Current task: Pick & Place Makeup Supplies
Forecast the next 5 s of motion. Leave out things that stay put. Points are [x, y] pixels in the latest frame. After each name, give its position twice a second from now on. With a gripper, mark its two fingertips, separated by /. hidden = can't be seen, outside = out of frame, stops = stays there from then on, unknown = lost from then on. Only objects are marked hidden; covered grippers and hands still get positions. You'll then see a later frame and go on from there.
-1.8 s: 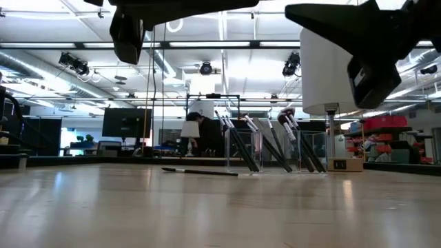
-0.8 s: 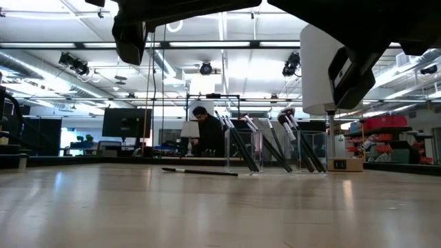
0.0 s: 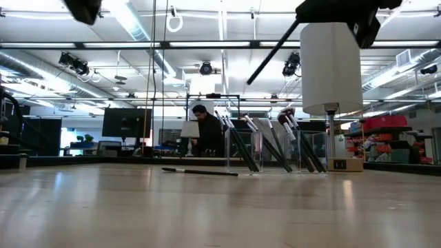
slim black makeup brush: [280, 45] [289, 74] [284, 100] [280, 124] [275, 134] [273, 140] stops
robot's left gripper: outside [171, 109]/[184, 91] [178, 149]/[194, 141] [179, 147]/[195, 138] [179, 147]/[195, 138] [180, 146]/[196, 137] [178, 146]/[195, 136] [164, 121]/[184, 105] [202, 146]/[223, 139] [183, 160]/[204, 157] [177, 165]/[203, 163]
robot's right gripper: [297, 17]/[297, 18] [294, 47]/[294, 48] [284, 75]/[285, 76] [275, 107]/[275, 108] [274, 114]/[277, 115] [257, 102]/[263, 107] [249, 68]/[253, 74] outside outside outside outside

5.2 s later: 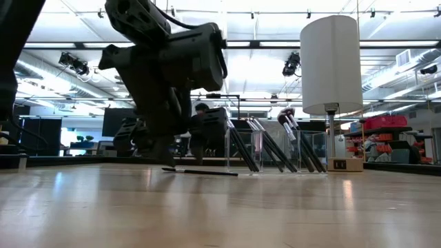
black makeup brush with silver band: [200, 172] [181, 173] [162, 174] [151, 174] [152, 174] [105, 173] [60, 178] [51, 179] [50, 179] stops
robot's left gripper: [174, 163]/[200, 161] [169, 167]/[194, 166] [138, 163]/[163, 169] [105, 144]/[132, 145] [128, 172]/[157, 172] [102, 168]/[125, 173] [75, 154]/[100, 157] [61, 164]/[84, 167] [57, 184]/[79, 186] [62, 193]/[63, 194] [60, 189]/[61, 189]

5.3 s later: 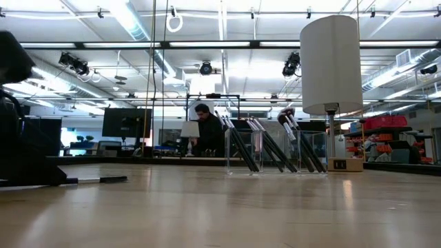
black makeup brush with silver band: [45, 182] [61, 152] [93, 117] [166, 57] [192, 43] [203, 43] [253, 58] [298, 80] [311, 118] [308, 132] [303, 139]
robot's left gripper: [62, 180]/[62, 180] [85, 151]/[85, 150] [129, 111]/[130, 110] [200, 50]/[201, 48] [220, 26]/[221, 24] [228, 31]/[230, 28] [223, 27]/[230, 15] [216, 28]/[230, 0] [219, 29]/[233, 4] stops
robot's right gripper: outside outside [278, 87]/[279, 102] [257, 50]/[255, 80] [243, 1]/[243, 32] [236, 20]/[236, 29] [249, 41]/[250, 42] [301, 49]/[301, 50] [302, 96]/[302, 97] [300, 120]/[301, 121] [293, 113]/[297, 117]

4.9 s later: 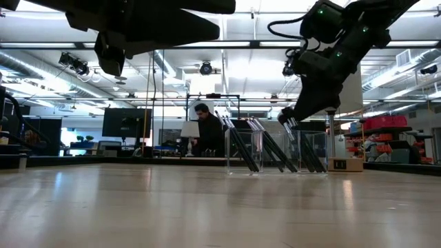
robot's left gripper: [220, 29]/[233, 4] outside outside [135, 40]/[135, 40] [117, 46]/[117, 46] [114, 49]/[114, 49] [112, 57]/[112, 57] stops
robot's right gripper: [294, 116]/[297, 120] [309, 76]/[310, 85] [380, 8]/[365, 25] outside outside outside outside outside [401, 11]/[401, 11] [381, 57]/[381, 57] [361, 59]/[361, 59]

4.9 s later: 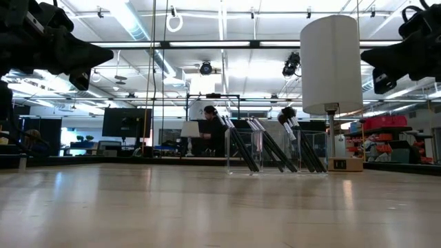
robot's left gripper: [113, 54]/[112, 54] [113, 54]/[112, 53] [113, 54]/[112, 53] [114, 55]/[114, 54] [122, 63]/[122, 63] [108, 45]/[107, 45] [122, 67]/[122, 67] [124, 75]/[124, 75] stops
robot's right gripper: [362, 57]/[362, 57] [361, 59]/[359, 60] [361, 59]/[359, 61] [369, 53]/[367, 55] stops

